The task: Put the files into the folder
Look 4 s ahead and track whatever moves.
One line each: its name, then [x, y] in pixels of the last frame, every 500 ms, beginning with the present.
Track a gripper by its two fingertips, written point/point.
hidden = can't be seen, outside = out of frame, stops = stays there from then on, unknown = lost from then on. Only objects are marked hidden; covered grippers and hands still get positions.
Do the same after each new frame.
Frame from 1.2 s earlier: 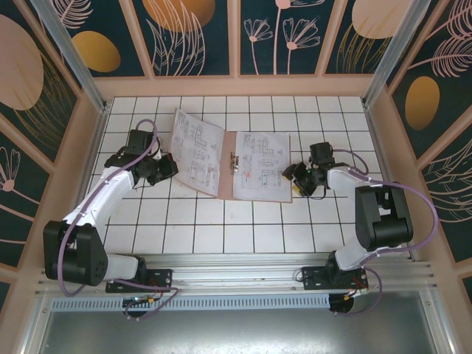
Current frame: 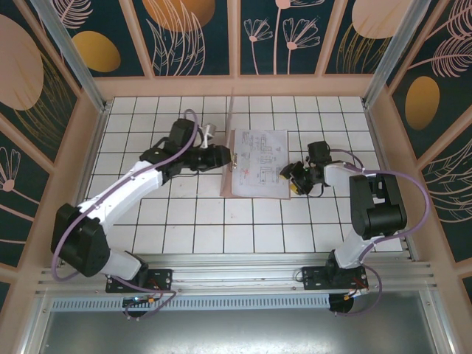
robot's left gripper: [225, 159]/[232, 157] [266, 172]/[278, 168] [256, 164]/[275, 155] [172, 129]/[200, 119] [137, 167]/[166, 158] [141, 174]/[170, 165] [112, 171]/[139, 160] [118, 165]/[144, 156] [119, 167]/[145, 159]
robot's right gripper: [282, 177]/[290, 186] [305, 162]/[315, 173] [304, 157]/[321, 175] [334, 142]/[355, 160] [327, 174]/[351, 184] [325, 164]/[349, 170] [326, 157]/[350, 164] stops

